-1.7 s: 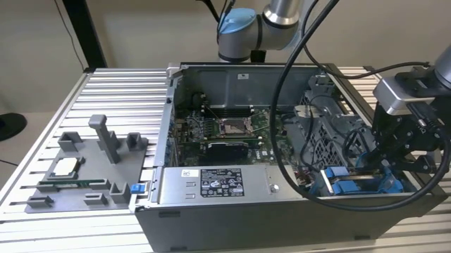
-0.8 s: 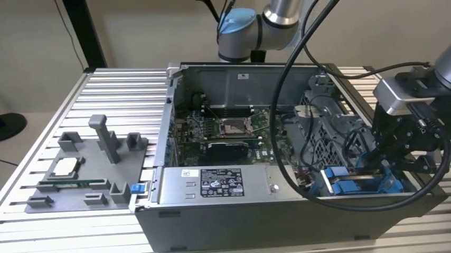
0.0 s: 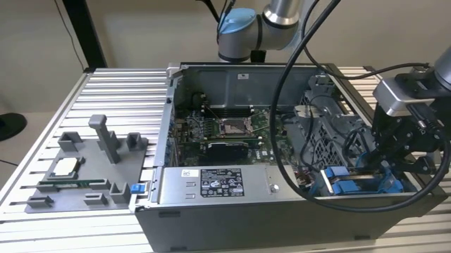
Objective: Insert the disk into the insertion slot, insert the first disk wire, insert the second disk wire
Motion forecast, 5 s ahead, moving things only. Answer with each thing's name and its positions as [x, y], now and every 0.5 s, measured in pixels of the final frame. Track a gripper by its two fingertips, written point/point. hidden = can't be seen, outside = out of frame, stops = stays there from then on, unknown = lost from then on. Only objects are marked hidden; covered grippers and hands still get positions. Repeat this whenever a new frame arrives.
gripper: [372, 164]/[372, 164] [370, 167]/[370, 167] [369, 167]/[369, 167] [362, 143]/[386, 187] [364, 140]/[390, 184] [369, 132]/[396, 177] [371, 130]/[398, 175] [370, 130]/[397, 175] [369, 130]/[396, 175] [370, 129]/[397, 174] [373, 125]/[401, 170]

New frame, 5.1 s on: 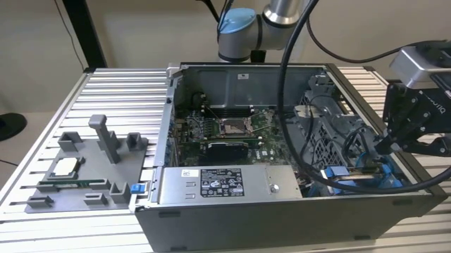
gripper: [374, 124]/[402, 170] [379, 124]/[408, 169] [385, 123]/[415, 168] [388, 123]/[419, 168] [390, 123]/[421, 168] [389, 122]/[420, 166] [384, 116]/[413, 158] [382, 114]/[410, 155] [381, 114]/[410, 155] [380, 111]/[408, 153] [380, 111]/[407, 152]

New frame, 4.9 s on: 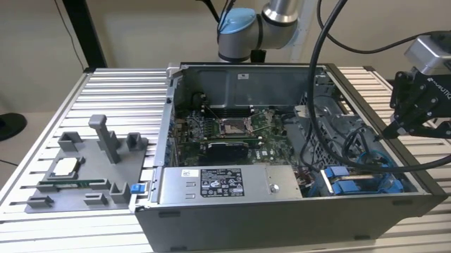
gripper: [380, 111]/[407, 152] [379, 110]/[406, 152] [386, 134]/[386, 134] [386, 134]/[386, 134] [386, 134]/[386, 134] [379, 110]/[406, 152] [379, 110]/[406, 152] [378, 110]/[405, 152] [377, 110]/[403, 152] stops

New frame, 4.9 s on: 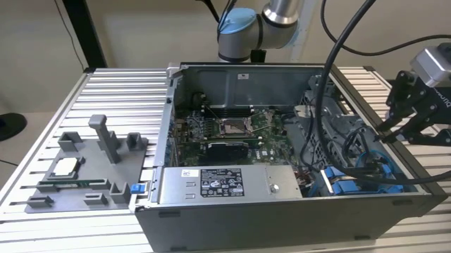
gripper: [377, 110]/[401, 153] [377, 111]/[399, 154] [381, 135]/[381, 135] [380, 135]/[380, 135] [380, 135]/[380, 135] [375, 111]/[397, 154] [375, 111]/[396, 154] [375, 111]/[396, 154] [379, 135]/[379, 135] stops

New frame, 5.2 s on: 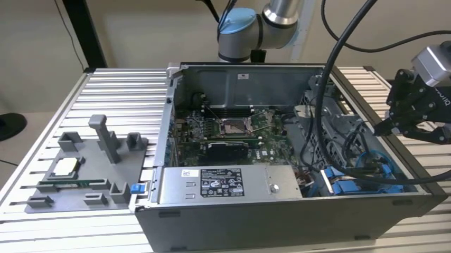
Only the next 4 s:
gripper: [380, 131]/[380, 131] [378, 127]/[378, 127] [373, 125]/[373, 125] [368, 125]/[368, 125] [366, 128]/[366, 128] [365, 134]/[365, 134] [368, 139]/[368, 139] stops

